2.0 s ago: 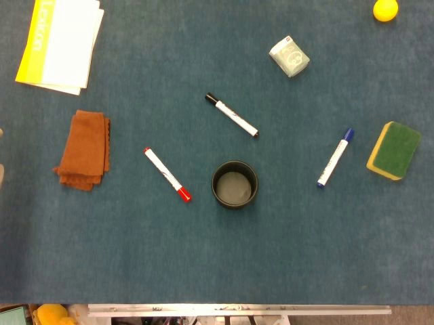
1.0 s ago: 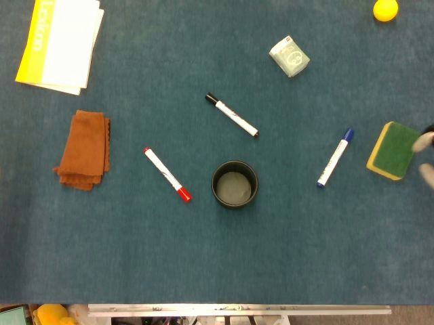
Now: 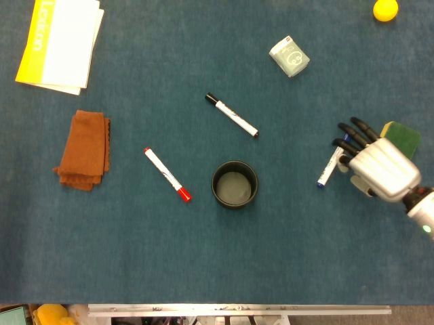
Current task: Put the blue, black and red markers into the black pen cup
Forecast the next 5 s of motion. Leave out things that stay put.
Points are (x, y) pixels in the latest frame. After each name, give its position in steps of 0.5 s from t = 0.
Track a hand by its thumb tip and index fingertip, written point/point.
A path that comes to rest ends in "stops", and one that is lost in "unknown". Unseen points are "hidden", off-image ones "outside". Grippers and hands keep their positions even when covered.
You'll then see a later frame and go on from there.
blue marker: (336, 158) (336, 158) (336, 158) (338, 158) (329, 155) (296, 153) (260, 166) (235, 188) (234, 193) stops
right robot hand: (353, 178)/(343, 169) (340, 179)/(328, 167) (334, 177)/(322, 167) (332, 176)/(322, 168) (322, 173)/(316, 164) (291, 170)/(287, 158) (259, 182)/(254, 169) (236, 202)/(229, 189) (239, 197)/(220, 168) (270, 160)/(252, 124) (295, 137)/(283, 107)

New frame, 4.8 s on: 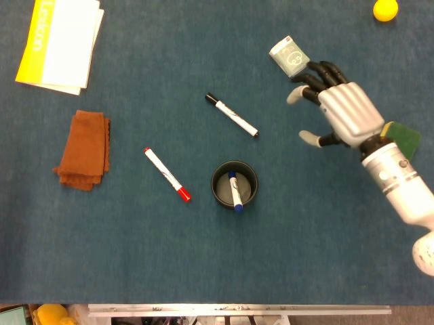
black marker: (233, 115) (233, 115) (233, 115) (232, 115) (236, 116) (237, 118) (237, 118) (238, 118) (240, 117) (253, 120) (280, 116)
right robot hand: (302, 134)/(290, 102) (284, 141)/(273, 116) (269, 147)/(259, 127) (263, 149)/(253, 134) (288, 128)/(278, 113) (278, 128)/(269, 113) (266, 133)/(258, 115) (265, 128)/(258, 114) (267, 123)/(262, 112) (281, 121)/(276, 110) (302, 119)/(291, 98)

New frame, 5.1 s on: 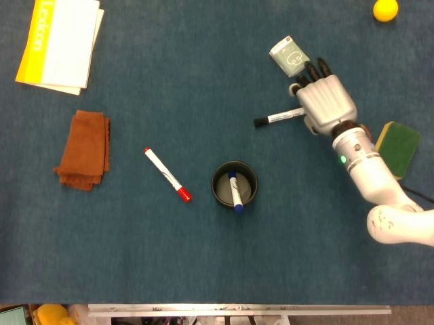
black marker: (286, 115) (286, 115) (286, 115) (286, 115) (287, 118) (269, 118) (234, 143) (218, 167) (220, 182) (224, 183) (224, 183)
right robot hand: (307, 119)/(294, 95) (277, 133)/(264, 114) (275, 129)/(264, 112) (280, 125)/(271, 111) (279, 126)/(273, 115) (263, 127)/(258, 117) (232, 150)/(226, 139) (217, 174)/(209, 163) (220, 188)/(211, 177) (233, 170)/(212, 128) (292, 142)/(271, 98)

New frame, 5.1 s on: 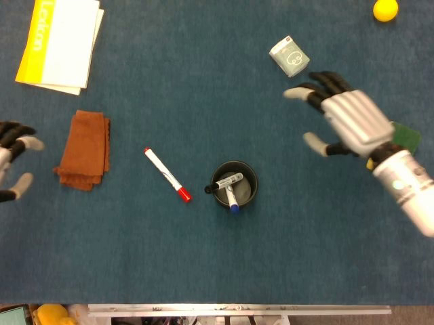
red marker: (167, 174) (167, 174) (167, 174) (167, 174) (167, 174) (167, 174) (167, 174) (165, 176) (163, 179) (170, 175) (182, 165)
left robot hand: (29, 176)/(42, 146) (77, 174)/(96, 149) (121, 180)/(142, 160) (150, 187)/(172, 171) (163, 188)/(185, 173) (167, 193)/(188, 179) (171, 196)/(187, 186) (172, 197)/(183, 190) (173, 198)/(182, 192) (180, 192)/(188, 184) (193, 180)/(201, 171)
right robot hand: (306, 136)/(285, 94) (378, 124)/(366, 79) (412, 119)/(404, 73) (422, 117)/(416, 73) (429, 116)/(424, 72) (433, 116)/(431, 72) outside outside outside outside outside

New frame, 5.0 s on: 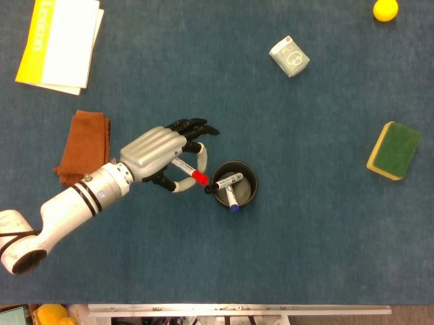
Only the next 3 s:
red marker: (182, 165) (203, 166) (222, 162) (241, 166) (248, 165) (234, 165) (239, 175)
left robot hand: (193, 180)/(201, 171) (212, 174)/(219, 163) (229, 165)/(236, 154) (248, 167)/(256, 156) (256, 164)/(261, 152) (239, 163)/(246, 152) (198, 158)/(215, 121)

